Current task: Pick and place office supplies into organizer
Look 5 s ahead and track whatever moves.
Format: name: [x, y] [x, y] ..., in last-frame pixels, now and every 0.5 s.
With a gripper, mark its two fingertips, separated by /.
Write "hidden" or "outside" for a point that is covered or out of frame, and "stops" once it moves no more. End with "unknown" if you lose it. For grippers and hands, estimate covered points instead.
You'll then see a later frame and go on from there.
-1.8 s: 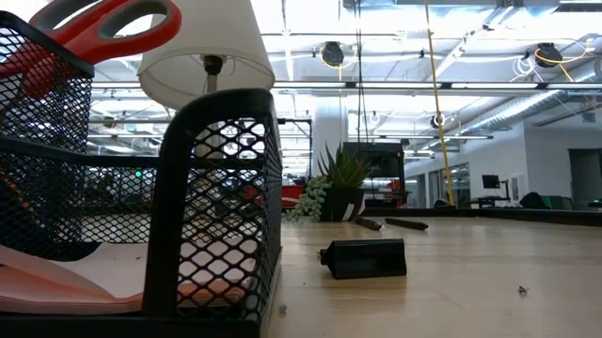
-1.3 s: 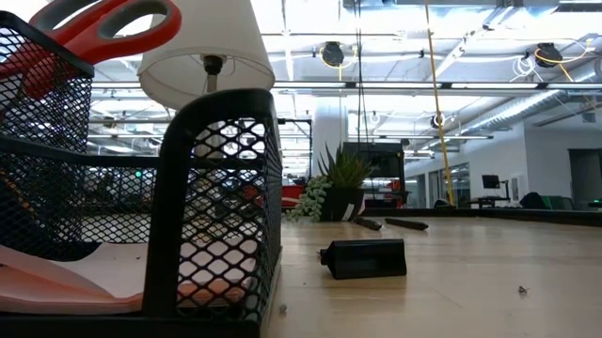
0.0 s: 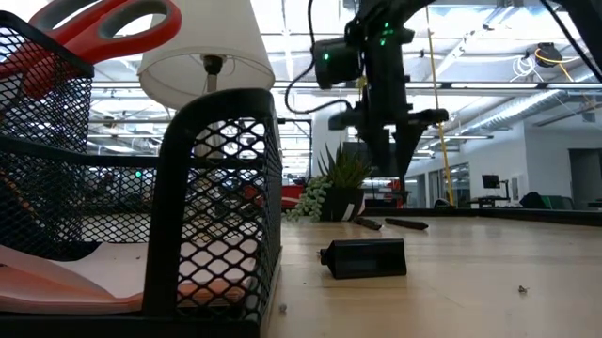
black pen: [406, 223] [406, 223] [413, 224] [408, 223] [403, 223] [402, 223] [404, 223] [402, 223] [406, 223] [364, 150] [312, 73]
robot's right gripper: [391, 170]/[406, 168] [384, 197]/[398, 194] [401, 216]/[415, 213] [384, 199]/[399, 197] [371, 152]/[387, 154] [371, 197]/[387, 199] [372, 205]/[387, 206] [374, 227]/[387, 227] [379, 226]/[383, 226] [367, 176]/[369, 176] outside

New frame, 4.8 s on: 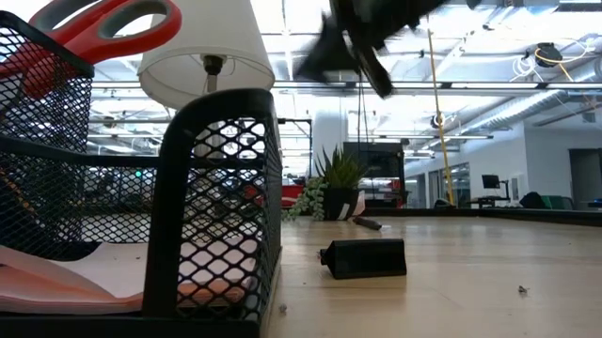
robot's right gripper: [298, 80]/[300, 83] outside outside outside outside outside outside outside [328, 40]/[349, 54] [342, 141]/[365, 144] [348, 193]/[371, 190]

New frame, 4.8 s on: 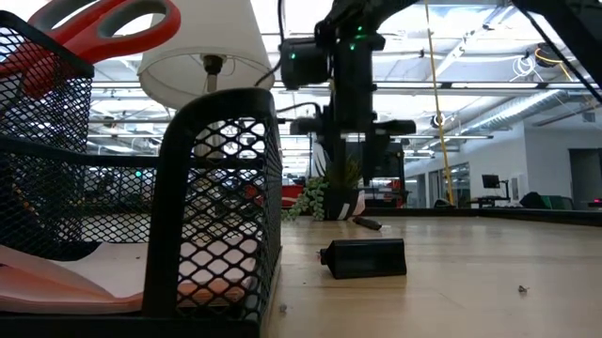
dark marker: [368, 223] [368, 223] [360, 220] [348, 213] [317, 186] [211, 76] hidden hidden hidden hidden [5, 26]
robot's right gripper: [345, 178]/[368, 178] [350, 206]/[373, 203] [356, 226]/[377, 223] [353, 227]/[355, 226] [305, 192]/[307, 193] [204, 75]/[206, 78] outside outside outside outside outside

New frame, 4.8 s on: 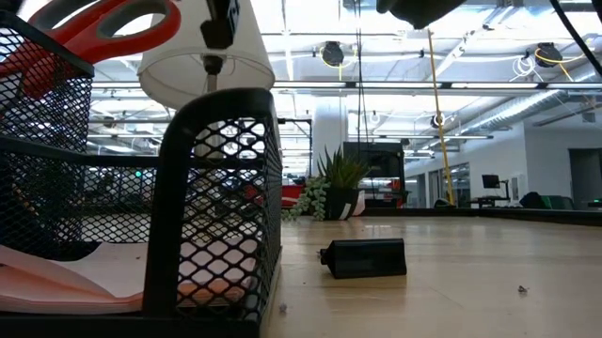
dark marker: [4, 13] [8, 45] stops
black binder clip: [364, 258] [364, 258] [364, 258] [364, 258] [364, 258] [364, 258] [364, 258] [354, 251] [328, 238] [312, 235] [290, 233]
robot's right gripper: outside outside outside outside outside [343, 66]/[416, 106] [318, 180]/[404, 217] [294, 210]/[380, 247] [431, 295]/[477, 300] [386, 276]/[417, 283] [299, 215]/[355, 235]

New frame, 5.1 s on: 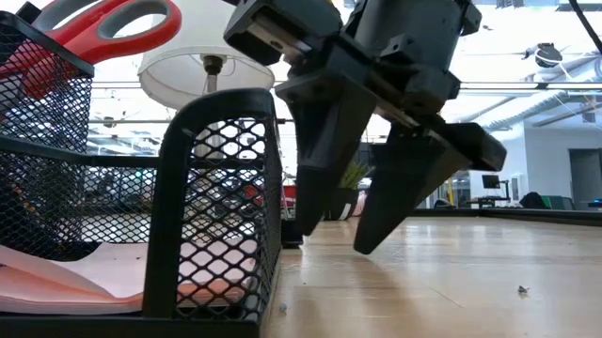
black binder clip: [279, 233] [273, 233] [273, 233] [273, 233] [273, 233] [272, 233] [270, 233] [268, 233] [266, 232] [256, 230] [257, 230]
robot's right gripper: [291, 212]/[347, 234] [313, 203]/[353, 216] [253, 169]/[294, 190] [242, 166]/[296, 193] [237, 195]/[293, 220] [238, 216]/[296, 238] [237, 239]/[283, 254] [247, 250]/[292, 262] [248, 249]/[292, 261] [272, 275]/[315, 280] [260, 275]/[301, 282]

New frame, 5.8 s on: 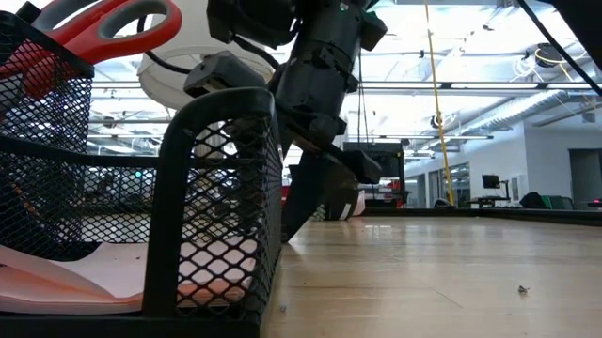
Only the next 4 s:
black binder clip: [258, 231] [262, 208] [266, 185] [256, 146] [191, 54] [162, 11] hidden hidden hidden
robot's right gripper: [311, 304]/[339, 302] [317, 313]/[343, 309] [301, 256]/[324, 255] [250, 144]/[272, 156] [167, 14]/[187, 45] outside outside outside outside

